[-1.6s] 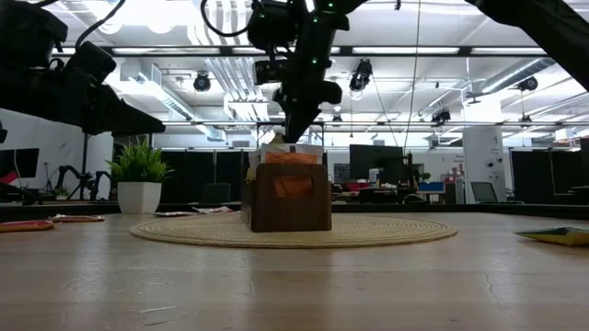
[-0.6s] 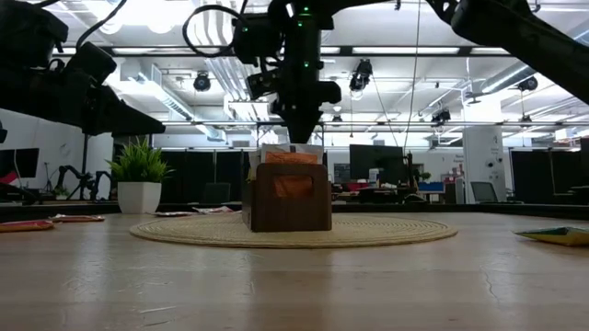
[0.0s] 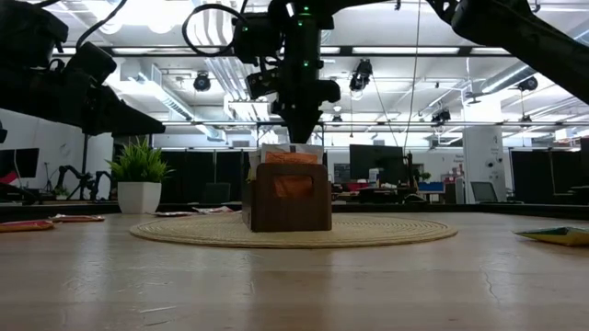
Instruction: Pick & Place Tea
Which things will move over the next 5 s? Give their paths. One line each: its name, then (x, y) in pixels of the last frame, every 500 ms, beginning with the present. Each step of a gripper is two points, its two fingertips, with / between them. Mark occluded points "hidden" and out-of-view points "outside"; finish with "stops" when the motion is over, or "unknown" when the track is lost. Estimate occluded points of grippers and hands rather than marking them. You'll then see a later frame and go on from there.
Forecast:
round woven placemat: (294, 230) (294, 230) (294, 230) (294, 230) (294, 230) (294, 230) (294, 230) (294, 230) (294, 230) (300, 230) (311, 231)
robot's right gripper: (297, 154)/(297, 154) (300, 151)/(300, 151) (308, 125)/(308, 125) (311, 76)/(311, 76) (323, 98)/(311, 113) (331, 135)/(315, 150) (324, 156)/(312, 161) (315, 164)/(308, 169) (317, 176)/(315, 177) (308, 167)/(308, 168) (339, 179)/(338, 179)

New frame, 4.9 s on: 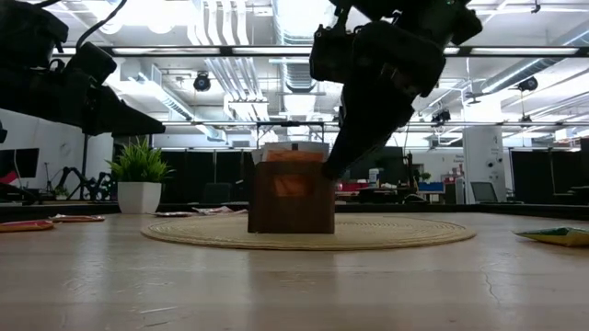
wooden tea caddy: (292, 197) (329, 194) (366, 190) (370, 197) stops
round woven placemat: (308, 231) (322, 231) (335, 232) stops
robot's right gripper: (331, 179)/(331, 180) (377, 160)/(376, 160) (404, 160)/(403, 161) (420, 153)/(410, 161) (401, 108)/(401, 121) (373, 143)/(391, 158) (377, 164)/(394, 175) (369, 174)/(386, 184) (363, 189)/(377, 197) (364, 175)/(364, 175) (360, 131)/(360, 131)

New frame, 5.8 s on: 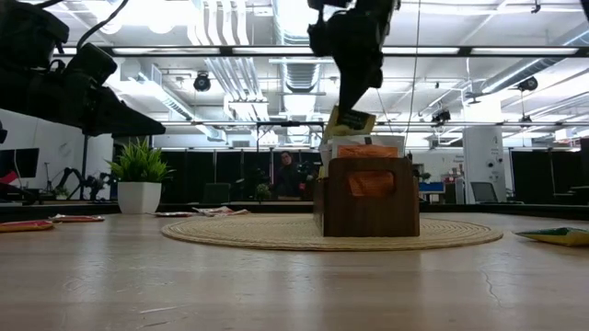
yellow and black tea packet: (347, 131) (342, 158) (342, 154) hidden hidden hidden hidden hidden hidden hidden hidden
robot's right gripper: (343, 111)/(343, 111) (339, 139)/(339, 139) (338, 136)/(338, 136) (339, 137)/(339, 137) (343, 145)/(343, 145) (335, 148)/(336, 149) (331, 136)/(331, 136) (352, 201)/(352, 201) (345, 197)/(345, 197) (330, 139)/(330, 139) (344, 227)/(344, 227)

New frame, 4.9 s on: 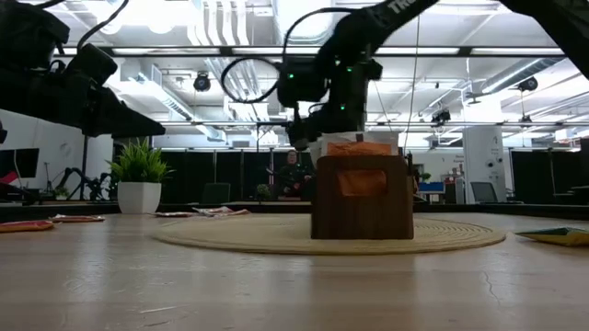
robot's right gripper: (339, 214)/(339, 214) (337, 192)/(337, 192) (334, 145)/(334, 145) (352, 232)/(352, 232) (336, 156)/(336, 156) (351, 192)/(351, 192) (351, 202)/(351, 202) (335, 153)/(336, 153) (360, 228)/(360, 228) (340, 152)/(340, 152) (361, 93)/(361, 93)

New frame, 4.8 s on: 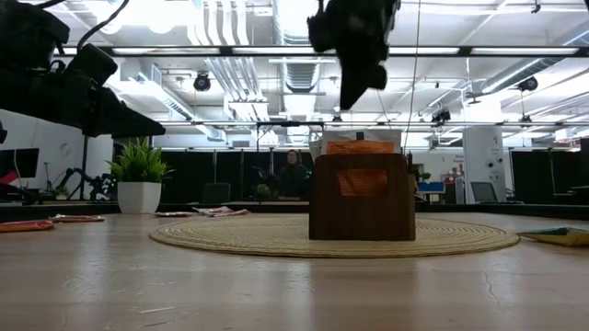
green and yellow tea packet: (561, 236) (561, 236) (561, 236) (561, 236) (561, 236) (561, 236) (561, 236) (561, 236) (565, 236) (575, 237) (571, 238)
robot's right gripper: (344, 109)/(344, 109) (428, 79)/(428, 79) (504, 74)/(504, 74) (572, 99)/(572, 99) (578, 60)/(578, 60) outside outside (576, 137)/(575, 149) outside outside (539, 153)/(539, 153)

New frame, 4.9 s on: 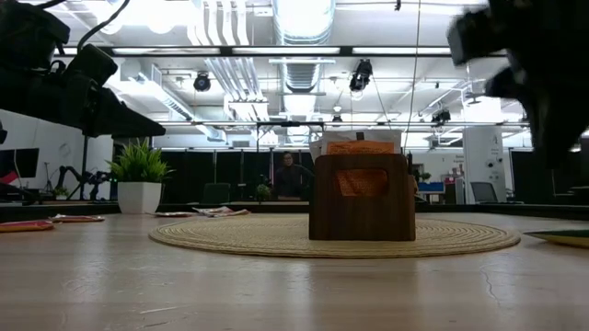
green and yellow tea packet: (571, 238) (571, 238) (571, 238) (571, 238) (571, 238) (571, 238) (571, 238) (565, 238) (559, 238) (572, 231) (566, 233)
robot's right gripper: (554, 175)/(554, 175) (482, 117)/(482, 117) (447, 115)/(447, 116) (428, 109)/(428, 109) (439, 120)/(439, 120) outside outside outside outside outside outside

